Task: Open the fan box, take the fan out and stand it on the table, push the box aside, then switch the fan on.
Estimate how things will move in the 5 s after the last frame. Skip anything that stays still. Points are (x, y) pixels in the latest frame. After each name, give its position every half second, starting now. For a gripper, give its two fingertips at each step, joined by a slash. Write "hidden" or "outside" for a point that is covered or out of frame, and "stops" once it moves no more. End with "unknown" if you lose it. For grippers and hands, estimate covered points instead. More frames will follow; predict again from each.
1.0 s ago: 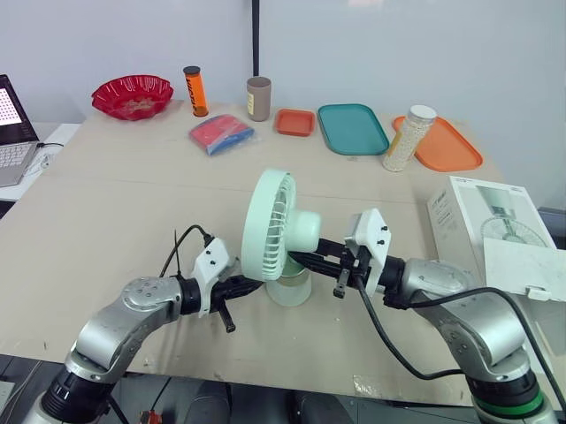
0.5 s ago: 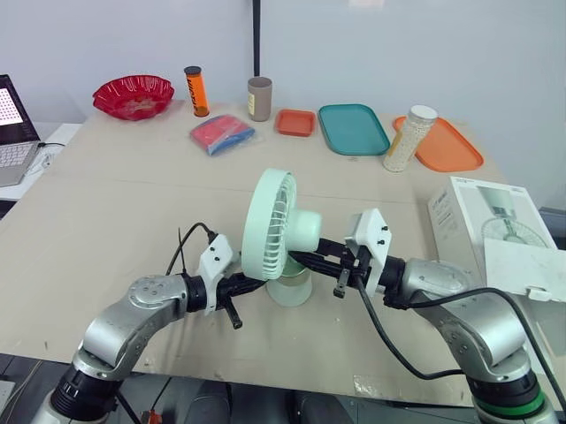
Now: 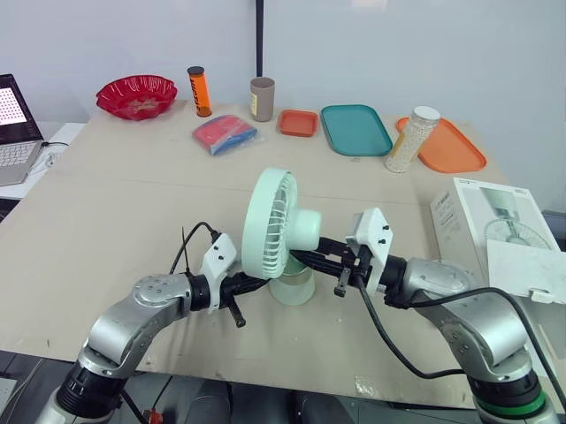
mint green desk fan: (281, 235) (281, 235) (281, 229) (281, 223) (286, 210) (290, 202) (291, 201) (291, 201) (293, 199) (298, 197) (298, 198)
left gripper: (272, 277)/(271, 275) (272, 277)/(271, 275) (251, 273)/(249, 271) (229, 269)/(227, 268) (230, 270)/(228, 268) (229, 271)/(228, 269) (235, 270)/(233, 268) (240, 269)/(239, 267) (239, 274)/(237, 272) (235, 278)/(235, 276) (231, 277)/(226, 268)
right gripper: (288, 251)/(294, 238) (288, 251)/(294, 238) (289, 246)/(294, 233) (289, 241)/(294, 229) (294, 228)/(299, 216) (297, 219)/(302, 208) (297, 217)/(302, 207) (297, 217)/(302, 206) (296, 221)/(305, 202) (296, 233)/(310, 200) (311, 246)/(328, 211)

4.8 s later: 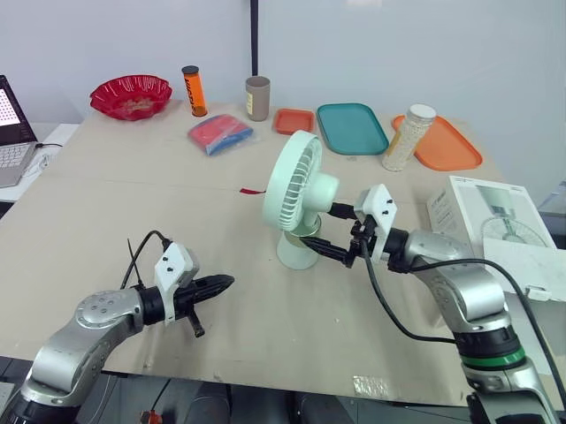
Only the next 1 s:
left gripper: (234, 279)/(233, 277) (225, 273)/(214, 254) (218, 291)/(203, 260)
right gripper: (299, 238)/(311, 204) (330, 257)/(353, 221) (351, 299)/(384, 267)

